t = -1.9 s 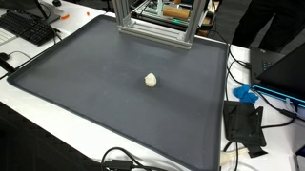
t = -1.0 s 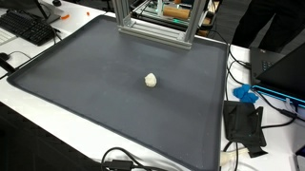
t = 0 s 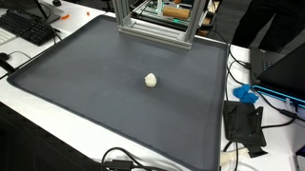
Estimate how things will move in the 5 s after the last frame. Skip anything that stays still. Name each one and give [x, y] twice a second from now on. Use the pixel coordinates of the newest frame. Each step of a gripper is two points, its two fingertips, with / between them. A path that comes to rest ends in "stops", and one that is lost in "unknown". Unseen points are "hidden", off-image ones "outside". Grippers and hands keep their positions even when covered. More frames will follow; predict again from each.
wooden roller with handle: [176, 9] [176, 9] [176, 9] [176, 8] [176, 6] [175, 4] [172, 18] [167, 40] [161, 59] [153, 69] [148, 72]
black robot gripper: outside outside outside outside outside outside outside outside [158, 30]/[174, 38] [151, 43]/[163, 52] [147, 48]/[157, 58]

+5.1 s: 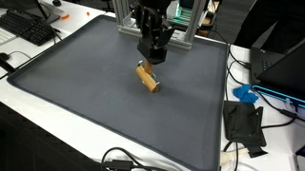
white dough: [149, 80] [150, 79] [150, 79] [149, 82] [148, 84] [148, 85] [148, 85] [147, 89] [146, 92] stops
wooden roller with handle: [148, 72] [154, 70] [158, 68] [156, 69] [156, 71] [157, 70] [154, 68] [153, 73] [151, 77] [150, 82] [149, 87]
black robot gripper: [146, 48]/[156, 58] [151, 48]/[162, 57] [155, 47]/[166, 57] [151, 48]/[165, 57] [149, 50]/[165, 58] [150, 49]/[168, 55] [145, 49]/[166, 53] [144, 52]/[165, 56] [143, 56]/[164, 59] [141, 60]/[163, 63] [139, 63]/[161, 67]

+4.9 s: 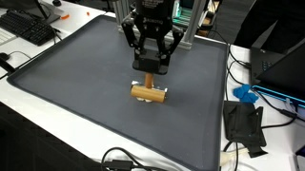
wooden roller with handle: [149, 87] [149, 84] [150, 74] [149, 76] [148, 80] [148, 80] [149, 81] [149, 81] [147, 82] [146, 83] [141, 86]
black robot gripper: [139, 64]/[161, 67] [140, 61]/[161, 65] [141, 54]/[160, 58] [141, 56]/[160, 61] [141, 57]/[159, 64] [144, 57]/[159, 65] [146, 57]/[159, 67] [147, 57]/[159, 68] [146, 58]/[158, 69] [145, 59]/[156, 70] [140, 63]/[151, 74]

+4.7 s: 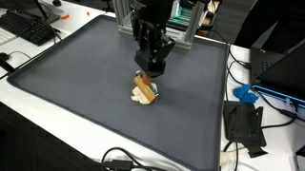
wooden roller with handle: [145, 83] [138, 88] [136, 89] [141, 86] [147, 83] [150, 81] [154, 80] [154, 80] [148, 82] [142, 84] [137, 85]
black robot gripper: [144, 59]/[155, 70] [138, 64]/[149, 76] [136, 66]/[147, 77] [140, 62]/[152, 74] [146, 59]/[158, 70] [149, 59]/[160, 70] [152, 58]/[163, 69] [153, 58]/[162, 69] [147, 60]/[156, 71] [142, 61]/[150, 72] [137, 62]/[145, 74]

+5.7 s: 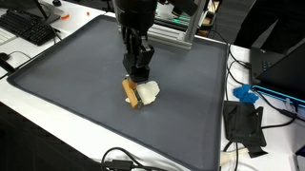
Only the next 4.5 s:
wooden roller with handle: [132, 87] [137, 85] [143, 83] [157, 78] [164, 74] [167, 73] [168, 69] [170, 59] [176, 42] [176, 23]
black robot gripper: [132, 64]/[141, 76] [136, 62]/[146, 74] [142, 60]/[152, 71] [156, 56]/[166, 66] [162, 55]/[172, 65] [163, 54]/[174, 64] [164, 48]/[176, 58] [166, 35]/[181, 43] [170, 13]/[189, 19] outside

